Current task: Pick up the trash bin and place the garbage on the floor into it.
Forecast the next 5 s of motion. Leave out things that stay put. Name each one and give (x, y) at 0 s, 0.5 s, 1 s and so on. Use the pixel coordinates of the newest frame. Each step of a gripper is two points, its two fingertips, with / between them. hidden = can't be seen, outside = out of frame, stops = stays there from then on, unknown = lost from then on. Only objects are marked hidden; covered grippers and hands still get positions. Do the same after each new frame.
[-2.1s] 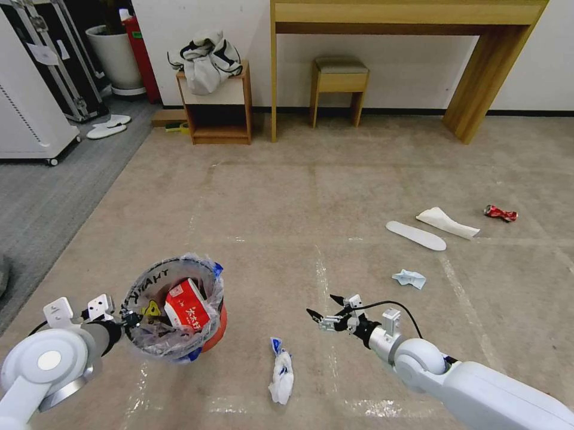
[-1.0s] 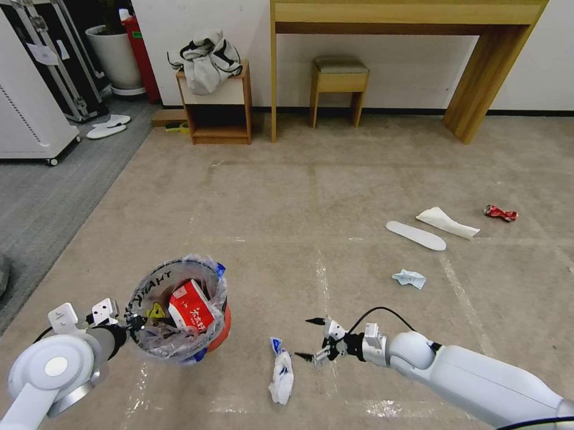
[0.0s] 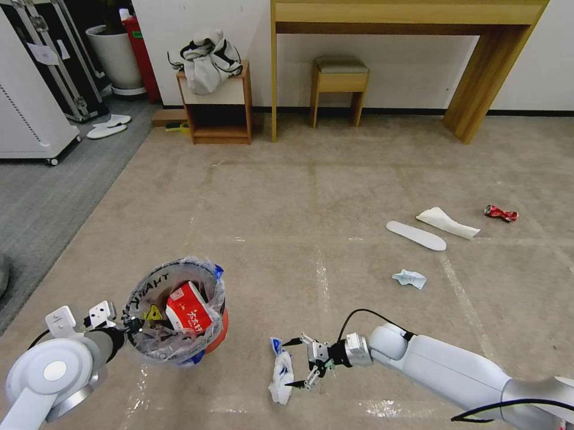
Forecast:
robot's right gripper: (285, 344)/(288, 383) (290, 349)/(292, 386) (290, 349)/(292, 385) (277, 339)/(278, 373) (269, 344)/(270, 379) (273, 353)/(274, 388) (283, 358)/(283, 392) (291, 356)/(290, 389) (293, 350)/(291, 383) (293, 351)/(291, 383) (289, 358)/(288, 377)

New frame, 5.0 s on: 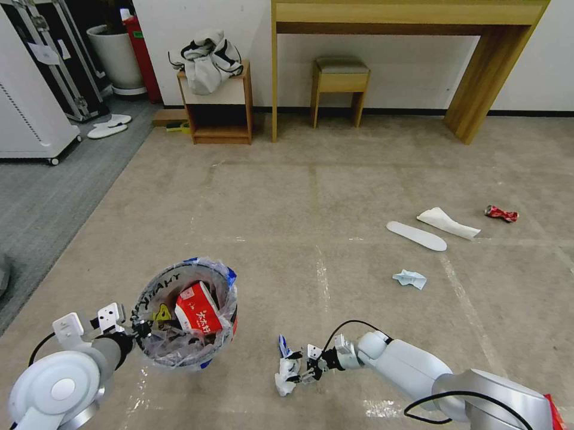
red trash bin with plastic liner: (186, 314) (188, 311) (187, 310) (187, 309) (185, 307) (185, 306) (188, 305) (192, 305) stops
crumpled white and blue plastic bag: (288, 369) (291, 364) (296, 348) (300, 331) (306, 293) (316, 241) (277, 203) (212, 211) (186, 252) (186, 276) (191, 288)
robot's left gripper: (152, 322)/(152, 322) (154, 319)/(154, 319) (155, 320)/(155, 319) (152, 317)/(152, 317) (151, 314)/(151, 314) (151, 314)/(151, 314) (155, 314)/(155, 314) (159, 313)/(159, 313) stops
robot's right gripper: (289, 358)/(288, 377) (293, 362)/(293, 364) (302, 357)/(302, 357) (303, 331)/(303, 331) (309, 290)/(309, 291) (329, 237)/(329, 238) (288, 201)/(288, 201) (211, 215)/(211, 215) (191, 253)/(191, 254) (200, 279)/(200, 279) (200, 285)/(200, 287)

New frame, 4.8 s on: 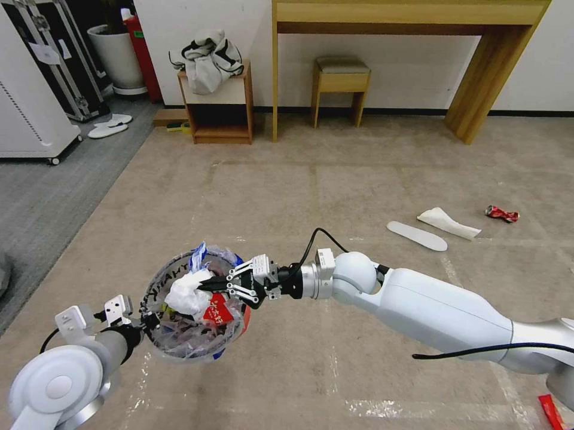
crumpled white and blue plastic bag: (191, 288) (187, 284) (197, 263) (194, 311) (194, 331) (197, 333) (199, 333) (201, 330) (203, 330) stops
robot's right gripper: (200, 286)/(200, 286) (202, 273)/(200, 292) (212, 251)/(206, 294) (208, 265)/(203, 312) (193, 278)/(190, 328) (194, 232)/(186, 284) (300, 168)/(272, 197) (393, 207)/(358, 215) (439, 228)/(400, 225) (494, 237)/(447, 232) (543, 231)/(486, 225)

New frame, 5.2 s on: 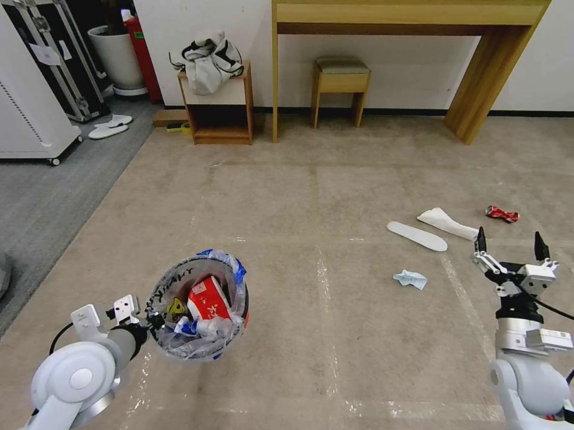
crumpled light blue paper: (410, 279) (410, 279) (410, 279) (411, 280) (414, 286) (418, 296) (424, 308) (430, 324) (422, 330) (391, 326) (393, 344)
robot's right gripper: (541, 234)/(484, 228) (535, 247)/(480, 239) (547, 258)/(490, 248) (549, 264)/(492, 254) (538, 265)/(483, 255) (530, 264)/(476, 255) (526, 263)/(473, 254) (523, 261)/(470, 253) (520, 260)/(468, 252) stops

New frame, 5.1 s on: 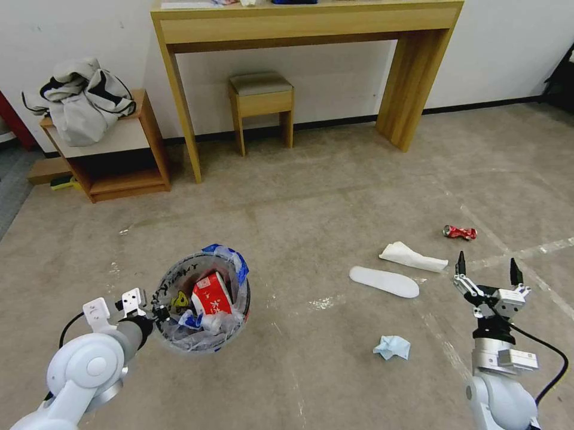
crumpled light blue paper: (393, 348) (397, 369) (385, 377) (382, 378) stops
robot's right gripper: (515, 262)/(464, 254) (515, 262)/(464, 254) (516, 260)/(465, 251) (510, 260)/(459, 255) (436, 269)/(408, 296) (383, 308)/(384, 348) (390, 341)/(400, 383) (392, 362)/(403, 403) (397, 356)/(403, 394) (389, 341)/(391, 375) (379, 349)/(380, 383)

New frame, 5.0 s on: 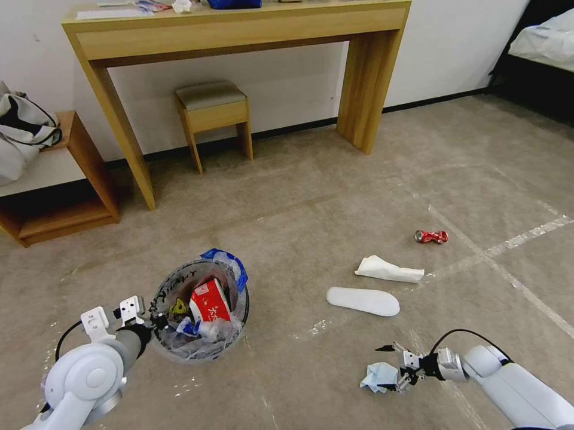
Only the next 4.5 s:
crumpled light blue paper: (380, 376) (380, 376) (380, 376) (380, 376) (380, 376) (380, 376) (380, 376) (380, 376) (378, 374) (378, 335)
robot's right gripper: (379, 349)/(380, 383) (381, 336)/(382, 372) (373, 349)/(375, 387) (376, 360)/(379, 397) (382, 365)/(384, 401) (384, 356)/(385, 391) (381, 358)/(381, 386) (378, 366)/(378, 376) (375, 366)/(375, 366) (371, 327)/(371, 327)

